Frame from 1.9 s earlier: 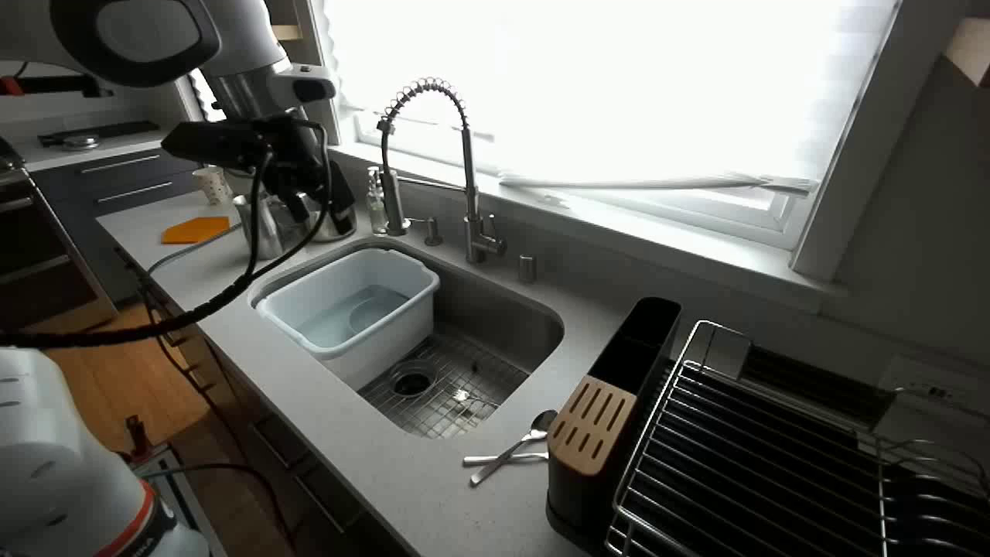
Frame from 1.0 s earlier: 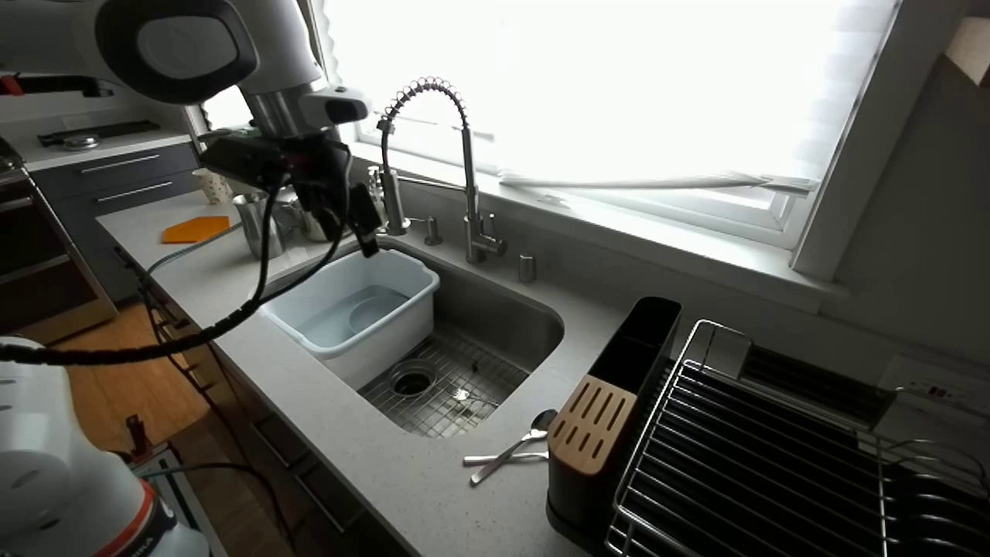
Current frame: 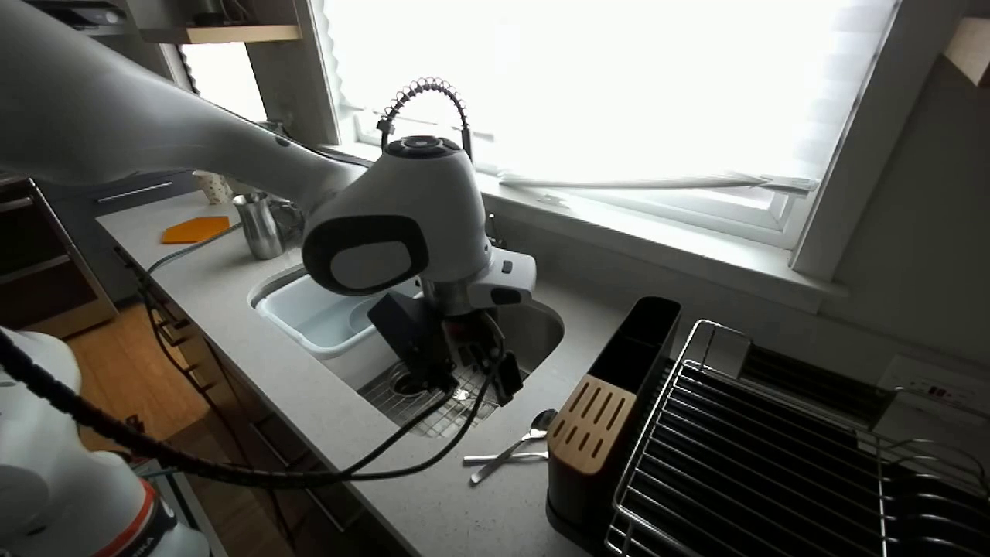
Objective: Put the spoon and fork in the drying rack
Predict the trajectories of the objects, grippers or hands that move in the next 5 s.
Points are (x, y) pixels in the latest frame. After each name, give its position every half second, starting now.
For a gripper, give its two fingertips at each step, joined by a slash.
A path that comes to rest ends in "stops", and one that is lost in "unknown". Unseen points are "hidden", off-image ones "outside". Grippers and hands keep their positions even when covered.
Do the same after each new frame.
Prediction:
metal spoon: (518, 444) (518, 444) (518, 444) (518, 444) (518, 444) (518, 444) (521, 448) (521, 447) (525, 423) (532, 385) (546, 347)
metal fork: (517, 458) (517, 458) (517, 458) (517, 458) (517, 458) (517, 458) (521, 453) (524, 449) (528, 426) (537, 387) (552, 348)
gripper: (504, 401)/(470, 366) (516, 414)/(482, 378) (523, 439)/(492, 397) (518, 472)/(492, 423) (514, 481)/(492, 431) (522, 470)/(504, 427) (523, 462)/(517, 448) (524, 455)/(522, 450) (526, 436)/(523, 431) (531, 386)/(529, 382) (531, 379)/(529, 375)

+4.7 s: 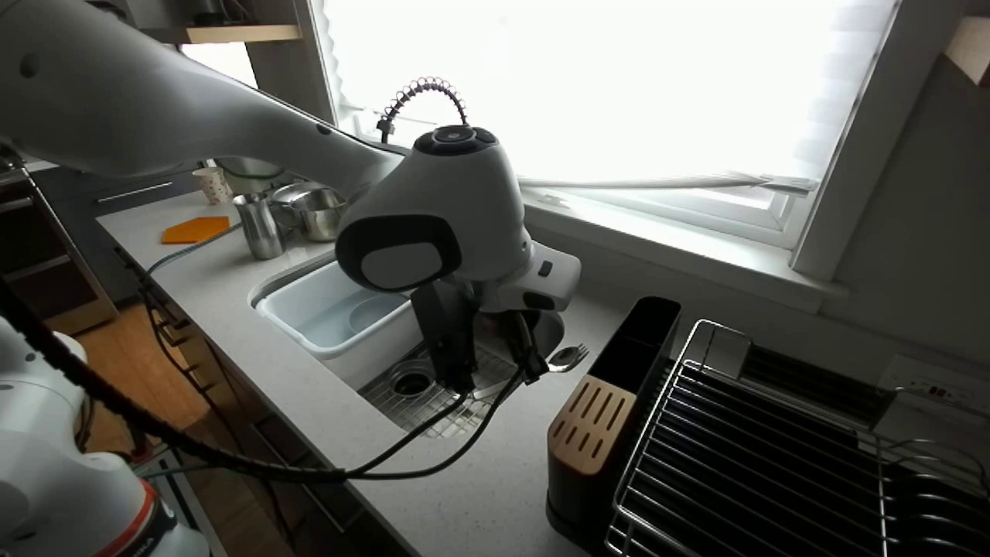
metal spoon: (534, 371) (553, 334) (572, 298) (593, 261) (644, 240) (693, 247) (717, 262) (715, 278) (709, 287) (701, 291) (694, 294)
metal fork: (540, 373) (559, 335) (578, 298) (599, 261) (652, 240) (702, 247) (726, 261) (723, 277) (717, 286) (709, 290) (701, 292)
gripper: (531, 382)/(529, 378) (536, 368)/(534, 364) (555, 320)/(554, 316) (587, 272)/(585, 268) (633, 252)/(632, 247) (688, 261)/(686, 256) (718, 271)/(716, 267) (712, 292)/(710, 287) (705, 300)/(703, 296) (695, 302)/(692, 298) (689, 306)/(686, 302)

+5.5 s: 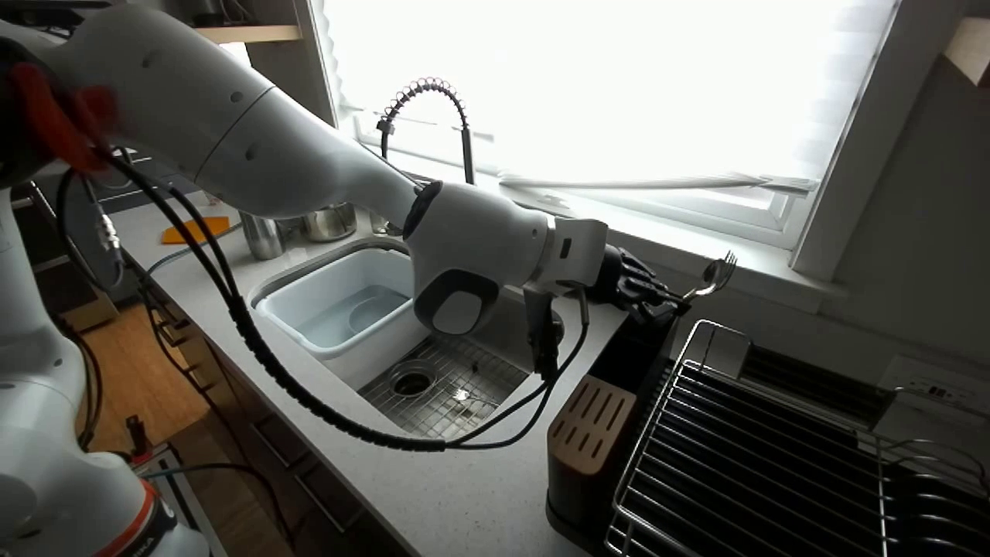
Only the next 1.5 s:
metal spoon: (687, 297) (658, 322) stops
metal fork: (693, 294) (657, 313) stops
gripper: (684, 309)/(681, 304) (688, 311)/(671, 281) (690, 279)/(662, 235) (666, 312)/(639, 261)

